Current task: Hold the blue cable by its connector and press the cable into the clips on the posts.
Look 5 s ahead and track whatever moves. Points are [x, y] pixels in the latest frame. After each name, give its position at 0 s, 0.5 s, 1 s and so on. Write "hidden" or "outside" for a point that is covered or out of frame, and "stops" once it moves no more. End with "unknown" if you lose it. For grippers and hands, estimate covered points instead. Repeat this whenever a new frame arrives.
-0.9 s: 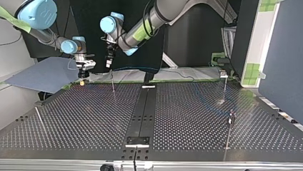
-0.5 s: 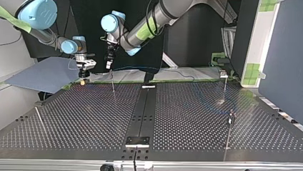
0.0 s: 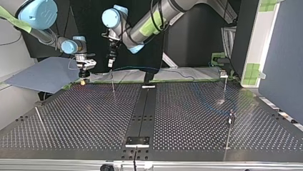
robot's left gripper: [111, 64] [114, 62] [117, 59] [122, 56] [128, 55] [135, 53] [145, 50] [152, 42] stops
robot's right gripper: [86, 82] [86, 82] [83, 82] [77, 86] stops

